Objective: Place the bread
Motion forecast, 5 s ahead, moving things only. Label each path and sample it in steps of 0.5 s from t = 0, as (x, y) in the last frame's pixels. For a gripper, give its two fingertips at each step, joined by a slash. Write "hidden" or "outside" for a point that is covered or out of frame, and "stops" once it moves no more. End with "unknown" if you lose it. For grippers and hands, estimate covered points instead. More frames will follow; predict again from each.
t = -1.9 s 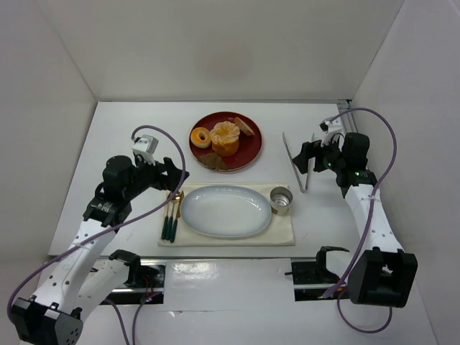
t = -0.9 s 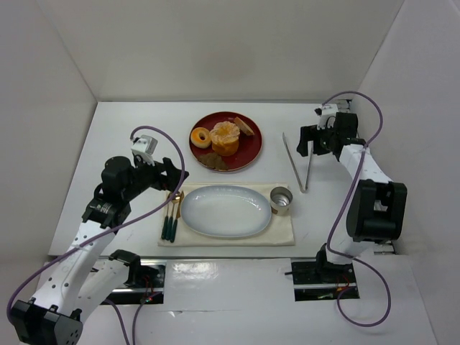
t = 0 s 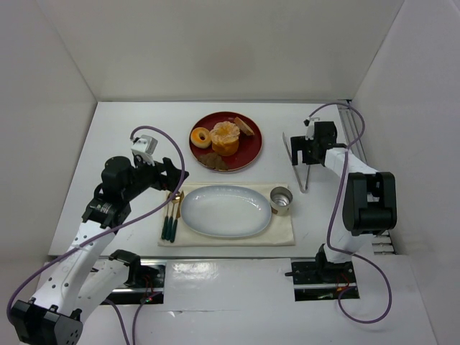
metal tongs: (300, 162) (300, 162) (300, 162) (301, 162) (302, 161) (302, 150) (285, 139) (267, 138) (263, 138) (263, 133) (262, 128)
robot's right gripper: (293, 161)/(314, 159) (292, 164)/(313, 162) (291, 167)/(311, 165) (291, 172)/(311, 169) (298, 171)/(305, 170) (300, 156)/(307, 154) (290, 144)/(298, 141) (268, 146)/(277, 140) (266, 147)/(276, 141) (263, 141)/(273, 135) (260, 135)/(270, 130)

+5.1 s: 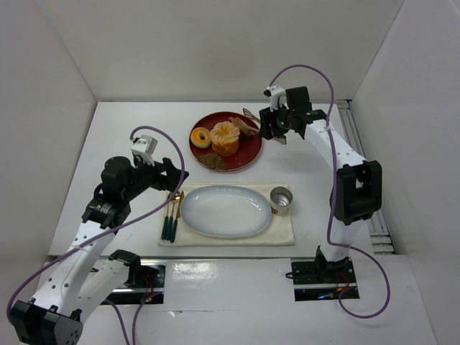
metal tongs: (262, 127) (264, 127) (262, 131) (264, 124) (261, 145) (259, 183) (254, 204) (251, 208) (250, 205) (250, 204) (258, 188)
bread slice: (244, 127) (249, 127) (247, 126) (249, 117) (236, 136) (231, 180) (228, 206) (228, 212) (230, 214) (231, 217) (229, 221)
robot's right gripper: (260, 134)/(270, 129) (264, 132)/(271, 129) (264, 136)/(269, 134) (267, 130)/(271, 128) (267, 139)/(272, 135) (267, 191)/(270, 186) (262, 208)/(264, 204) (258, 212)/(261, 205) (258, 212)/(262, 202) stops

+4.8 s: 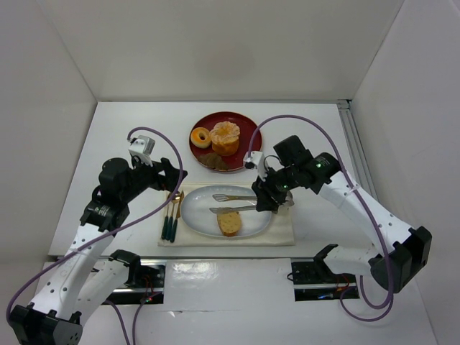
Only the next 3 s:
metal tongs: (249, 203) (272, 166) (315, 140) (321, 155) (321, 170) stops
robot's right gripper: (257, 209)/(260, 199) (265, 187)/(271, 177) (316, 145)/(326, 143) (319, 164)/(330, 164) (315, 178)/(329, 178) (316, 168)/(338, 166) (315, 160)/(338, 161)

